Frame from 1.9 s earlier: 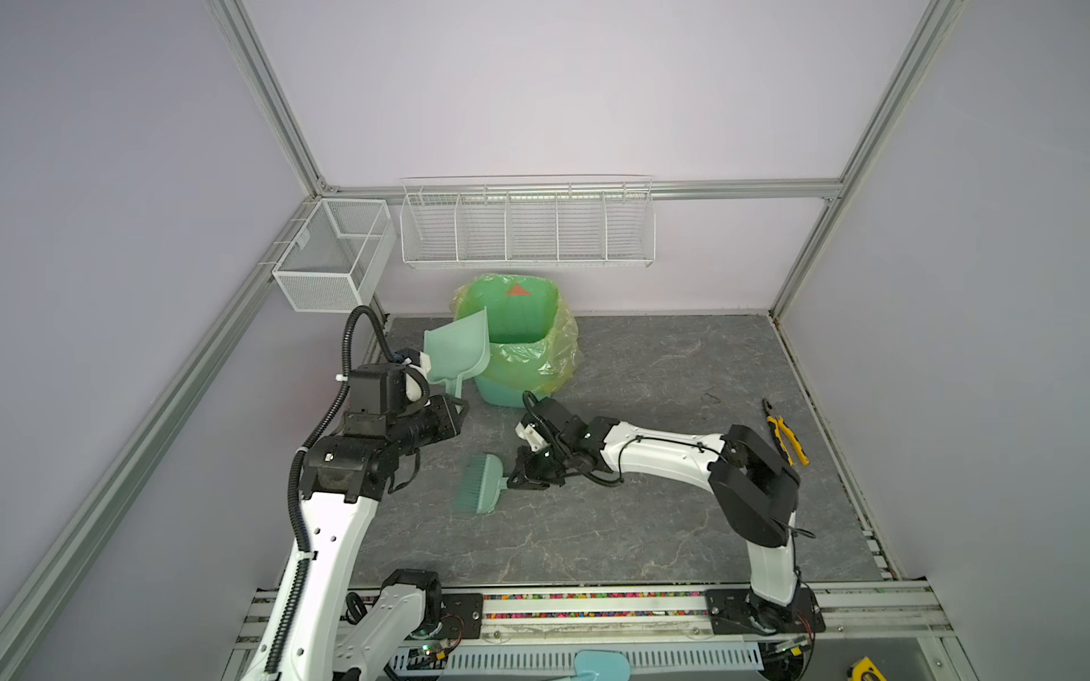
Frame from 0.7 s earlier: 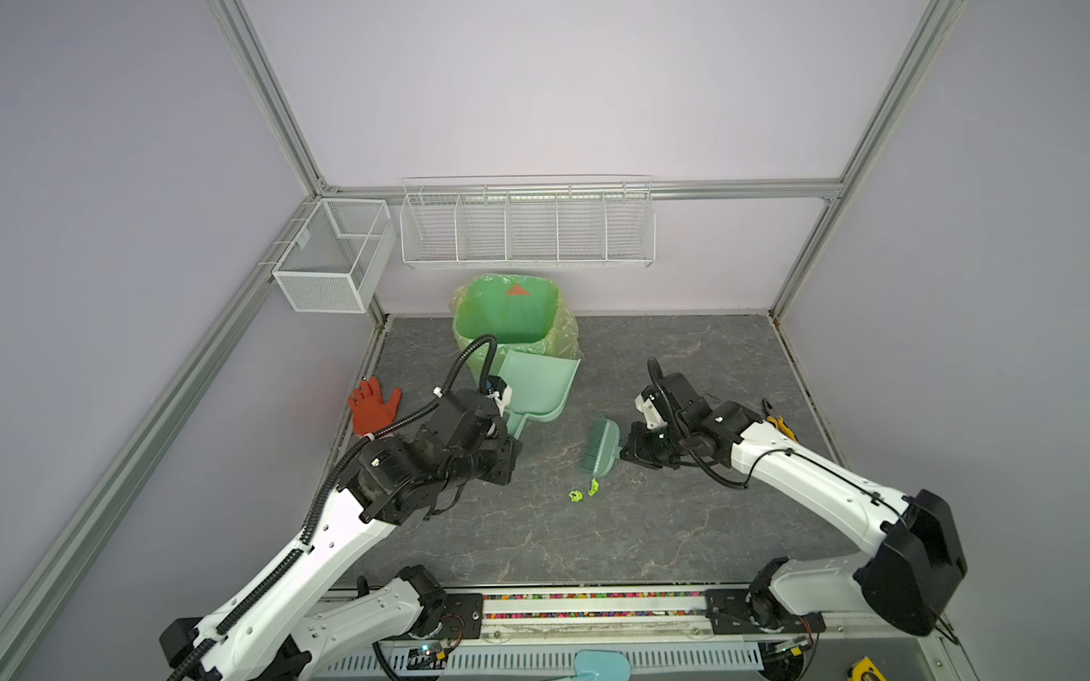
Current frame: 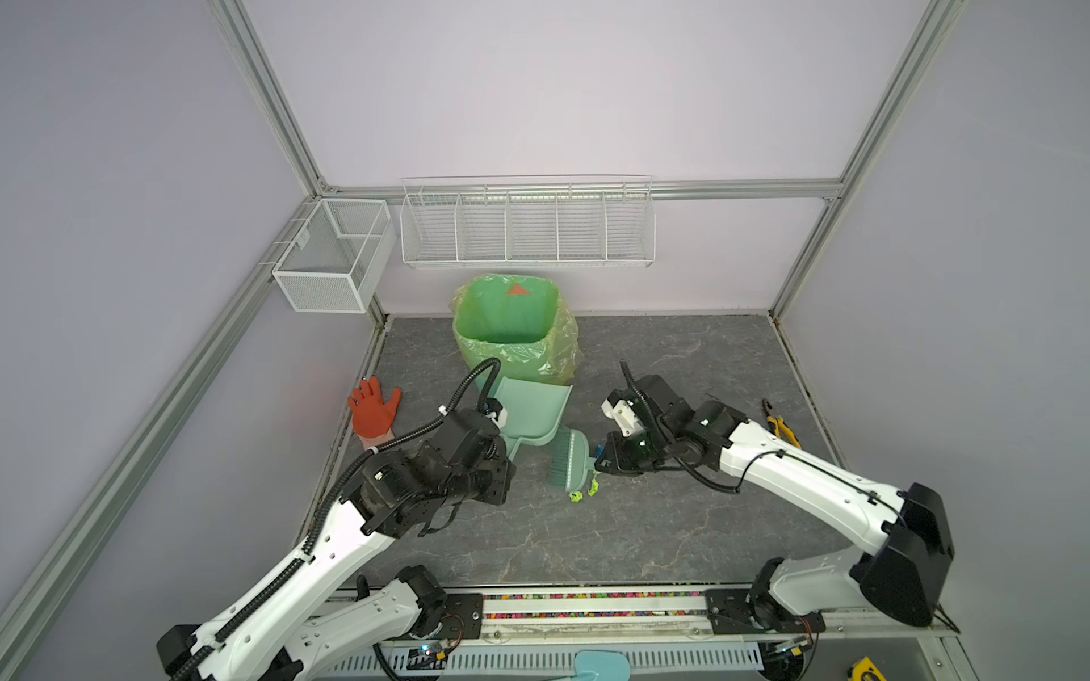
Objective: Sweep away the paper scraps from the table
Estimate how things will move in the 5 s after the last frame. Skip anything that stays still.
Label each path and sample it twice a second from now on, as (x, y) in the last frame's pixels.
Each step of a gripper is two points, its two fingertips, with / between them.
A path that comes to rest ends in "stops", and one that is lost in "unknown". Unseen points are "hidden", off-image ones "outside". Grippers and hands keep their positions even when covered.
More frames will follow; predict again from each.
mint green dustpan: (531, 414) (534, 414) (555, 421) (564, 435) (567, 446) (573, 456) (584, 476) (593, 499) (599, 514) (604, 509) (610, 502)
mint green hand brush: (576, 460) (588, 488) (625, 460) (620, 435) (610, 421) (634, 432) (659, 436) (666, 432) (662, 429) (650, 443) (639, 460)
lime green paper scrap: (576, 495) hidden hidden (625, 484) stops
lime green paper scrap: (593, 487) hidden hidden hidden (611, 456) (621, 468) (627, 476) stops
blue paper scrap: (599, 451) (601, 451) (601, 451) hidden hidden (627, 465) stops
left gripper: (504, 455)/(514, 458) (507, 453)/(517, 457) (526, 456)/(536, 461) (534, 467)/(544, 472) (538, 473)/(547, 478) (545, 480)/(553, 485) (558, 496)/(565, 502) (566, 517)/(573, 523) (570, 531)/(577, 538) (576, 526)/(583, 533) (582, 519)/(589, 526)
right gripper: (596, 460)/(596, 468) (609, 485)/(609, 494) (644, 456)/(644, 465) (637, 435)/(637, 444) (623, 421)/(623, 429) (650, 435)/(650, 444) (674, 439)/(674, 449) (679, 432)/(679, 442) (674, 426)/(674, 436) (660, 435)/(661, 445) (645, 449)/(649, 458)

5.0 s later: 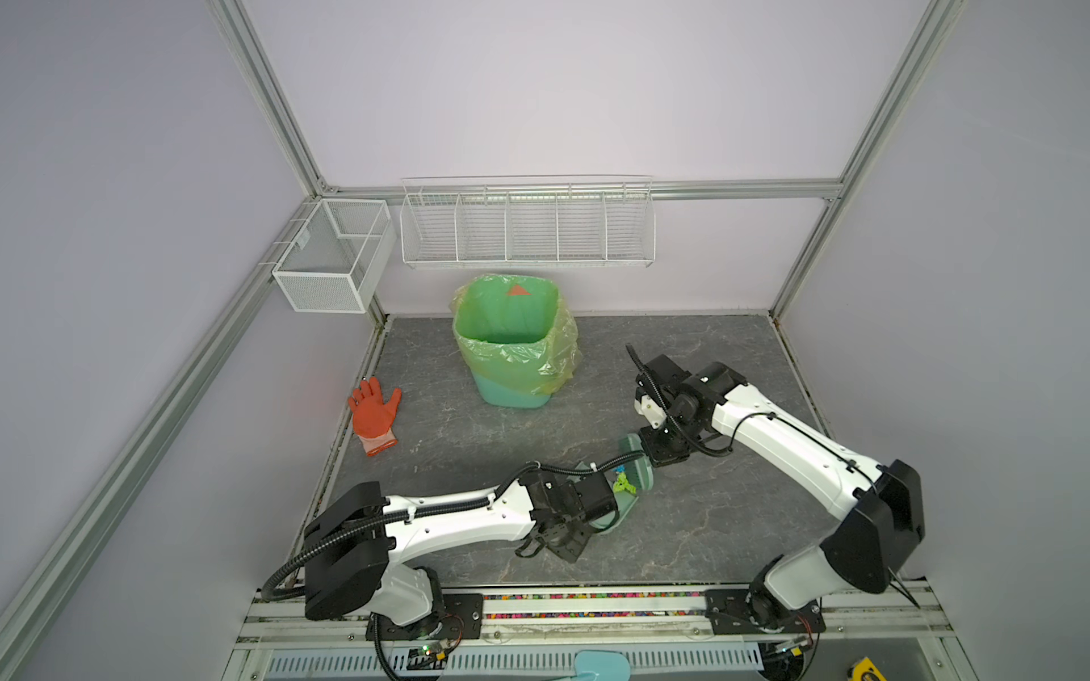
mint green dustpan: (610, 502) (610, 502) (610, 502) (610, 502) (608, 500) (601, 486) (598, 469) (610, 441) (623, 394) (610, 345) (574, 317)
mint green hand brush: (639, 460) (632, 468) (631, 438) (616, 437) (618, 438) (639, 433) (653, 430) (661, 431) stops
lime green paper scrap: (620, 487) (613, 509) (614, 510) (615, 511) (613, 509) (613, 495) (613, 478) (625, 452) (635, 406) (612, 361) (571, 332)
lime green paper scrap: (623, 480) hidden hidden hidden hidden (606, 475) (605, 462) (615, 436) (624, 390) (599, 353) (557, 332)
blue paper scrap: (620, 470) hidden (610, 475) hidden hidden (586, 461) (588, 449) (601, 424) (610, 381) hidden hidden
left gripper: (582, 519)/(589, 526) (584, 518)/(591, 524) (584, 518)/(591, 524) (583, 518)/(590, 524) (581, 517)/(588, 523) (577, 510)/(585, 517) (575, 496)/(583, 503) (585, 472)/(594, 479) (595, 427)/(605, 433) (581, 383)/(591, 388) (551, 358)/(561, 362)
right gripper: (645, 449)/(649, 458) (647, 460)/(649, 468) (644, 434)/(645, 443) (630, 434)/(632, 443) (634, 440)/(635, 448) (655, 438)/(655, 446) (668, 436)/(668, 446) stops

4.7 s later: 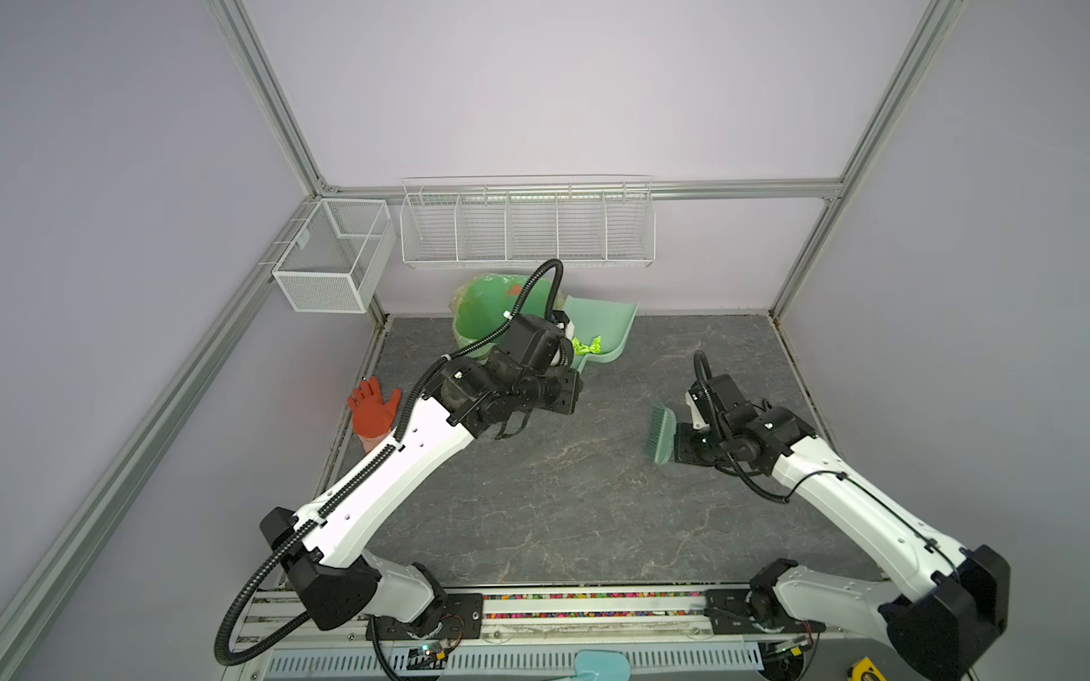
mint green dustpan: (598, 330) (558, 308) (521, 296) (513, 301) (513, 290) (497, 282) (492, 273) (498, 268) (540, 274) (572, 315) (613, 353)
mint green hand brush: (663, 434) (661, 434) (659, 436) (657, 436) (657, 431) (656, 426) (656, 423) (656, 422) (665, 419) (687, 410) (703, 399)
lime green paper scrap: (594, 347) (556, 322) (518, 312) (504, 318) hidden hidden hidden hidden hidden hidden hidden
lime green paper scrap: (579, 346) (542, 323) (508, 313) (501, 317) hidden hidden hidden hidden hidden hidden hidden
left gripper: (571, 369)/(581, 375) (538, 350)/(548, 353) (511, 340)/(521, 344) (508, 339)/(518, 344) (511, 328)/(517, 334) (502, 318)/(507, 326) (499, 312)/(503, 321) (503, 312)/(506, 321) (531, 321)/(534, 328) (555, 360)/(560, 368) (582, 393)/(590, 400)
right gripper: (676, 439)/(676, 449) (675, 441)/(675, 451) (673, 443)/(673, 453) (673, 443)/(673, 453) (674, 441)/(673, 450) (673, 438)/(671, 447) (673, 435)/(671, 444) (673, 434)/(671, 443) (681, 431)/(679, 440) (702, 425)/(698, 433) (717, 414)/(713, 423)

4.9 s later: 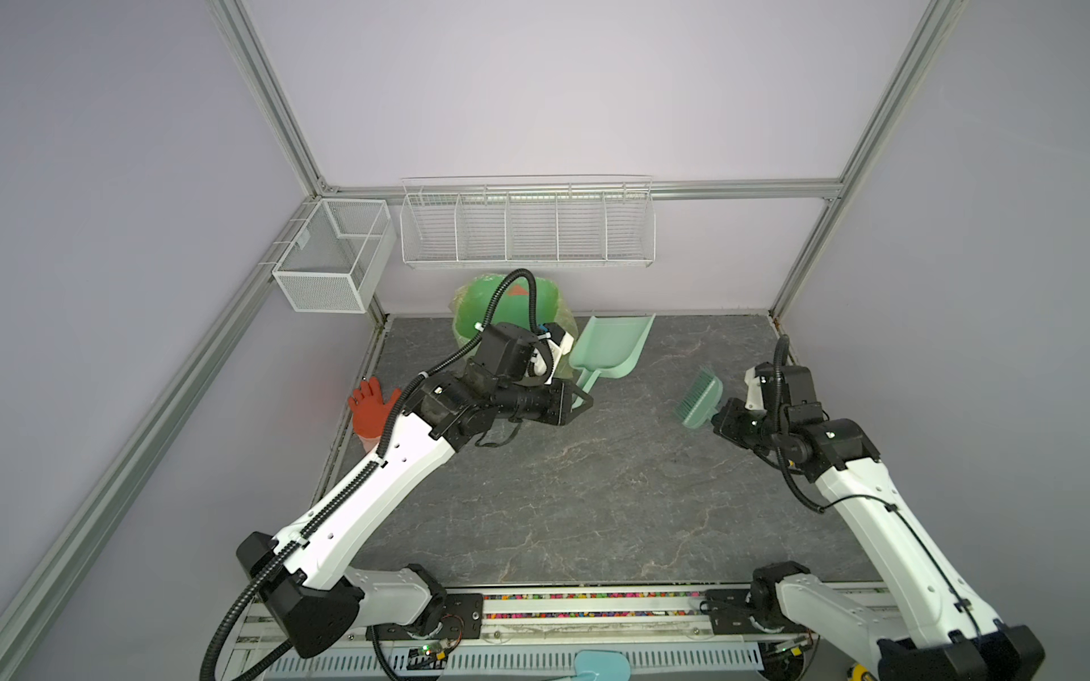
mint green dustpan: (610, 349) (626, 370) (635, 389) (638, 403) (636, 398) (631, 395) (628, 392) (622, 393) stops
mint green hand brush: (702, 400) (709, 393) (711, 383) (705, 375) (681, 376) (664, 370) (646, 375) (633, 380) (628, 388) (628, 397) (627, 398)
left gripper: (579, 390)/(588, 397) (592, 407)/(601, 412) (603, 417)/(611, 422) (611, 421)/(619, 426) (615, 417)/(625, 422) (614, 415)/(624, 421) (613, 413)/(623, 418) (610, 412)/(620, 417) (605, 414)/(616, 419) (600, 417)/(613, 423) (593, 419)/(611, 426)
right gripper: (715, 415)/(712, 424) (723, 409)/(719, 418) (725, 402)/(721, 410) (719, 395)/(716, 403) (697, 392)/(694, 401) (680, 388)/(677, 396) (659, 386)/(655, 395) (645, 388)/(641, 396) (640, 395)/(636, 404) (638, 404)/(634, 413) (639, 402)/(632, 415)

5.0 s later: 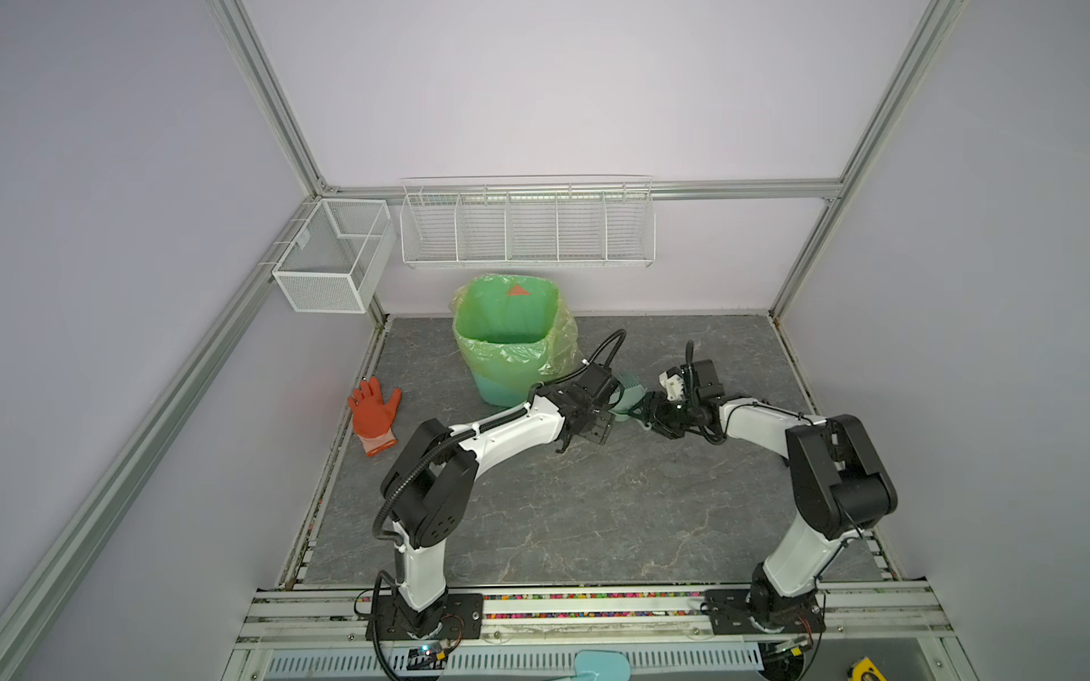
left gripper: (593, 419)/(611, 426) (572, 419)/(589, 427) (481, 414)/(525, 416) (406, 412)/(464, 408) (399, 416)/(452, 409) (405, 406)/(454, 402) (407, 397)/(451, 396) stops
right gripper: (639, 402)/(632, 415) (654, 397)/(644, 414) (692, 405)/(684, 425) (725, 410)/(717, 433) (743, 412)/(731, 435) (757, 410)/(744, 436) (760, 406)/(744, 434) (757, 404)/(737, 428) (749, 403)/(726, 425) (735, 406)/(714, 421) (732, 407)/(712, 421)

